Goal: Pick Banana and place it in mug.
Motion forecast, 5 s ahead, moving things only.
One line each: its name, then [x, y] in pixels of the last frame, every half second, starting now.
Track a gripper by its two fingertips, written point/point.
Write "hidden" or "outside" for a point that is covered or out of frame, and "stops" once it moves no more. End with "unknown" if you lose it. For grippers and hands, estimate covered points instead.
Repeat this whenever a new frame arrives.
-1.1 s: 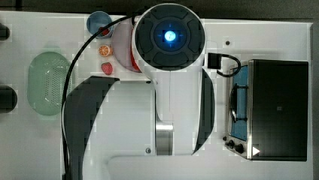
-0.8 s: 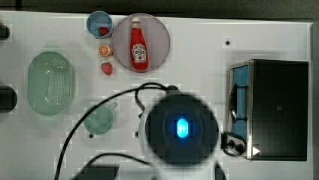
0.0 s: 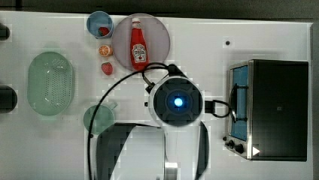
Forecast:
gripper: [176, 117]/[156, 96] [178, 118]/[160, 102] [173, 111]/[155, 100] [171, 117]/[154, 106] [166, 109]/[157, 104] [171, 108]/[163, 102] [175, 109]/[164, 102] [177, 113]/[165, 104] [127, 123]/[116, 114] [83, 127]/[73, 120] [81, 118]/[72, 110]

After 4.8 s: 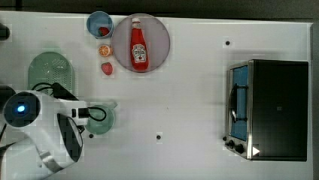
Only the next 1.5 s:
gripper: [77, 123]/[68, 115] [91, 115]/[82, 106] [99, 127]/[85, 111] [103, 118]/[87, 101]

